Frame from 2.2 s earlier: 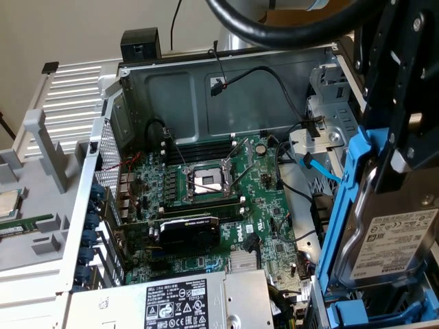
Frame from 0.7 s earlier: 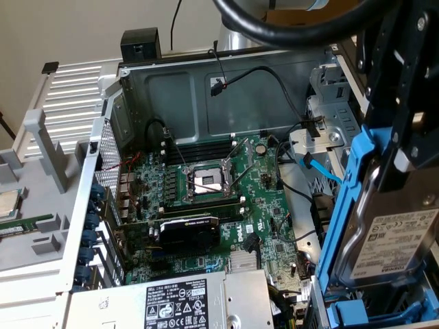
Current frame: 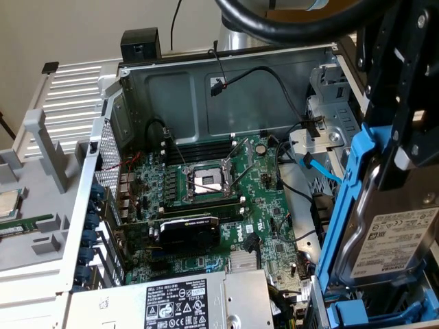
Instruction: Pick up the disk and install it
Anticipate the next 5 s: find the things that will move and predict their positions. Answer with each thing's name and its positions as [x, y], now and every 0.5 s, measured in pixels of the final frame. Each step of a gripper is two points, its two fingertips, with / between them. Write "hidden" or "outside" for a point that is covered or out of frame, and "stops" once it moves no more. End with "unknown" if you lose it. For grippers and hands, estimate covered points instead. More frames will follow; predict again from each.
black robot gripper: [391, 188]/[385, 180] [393, 188]/[387, 179] [394, 187]/[389, 179] [395, 186]/[389, 178] [396, 185]/[390, 177] [396, 185]/[391, 176] [397, 184]/[392, 176] stops

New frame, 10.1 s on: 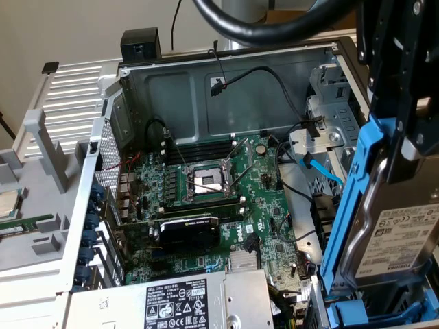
black robot gripper: [398, 180]/[392, 172] [395, 180]/[390, 172] [393, 180]/[388, 172] [393, 180]/[387, 171] [392, 179]/[387, 171] stops

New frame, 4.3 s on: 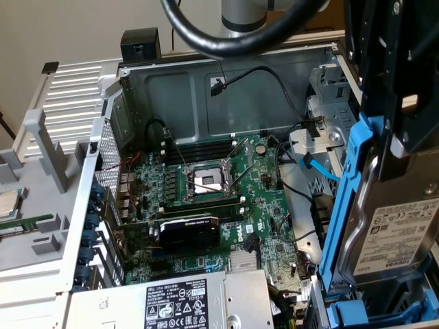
hard disk in blue caddy: [390, 201] [389, 201] [388, 202] [388, 202] [388, 202] [392, 196] [394, 194] stops
black robot gripper: [390, 178]/[385, 169] [389, 178]/[384, 170] [389, 179]/[383, 171] [389, 180]/[383, 172] [389, 180]/[383, 171] [392, 172]/[387, 164] [394, 169]/[389, 161] stops

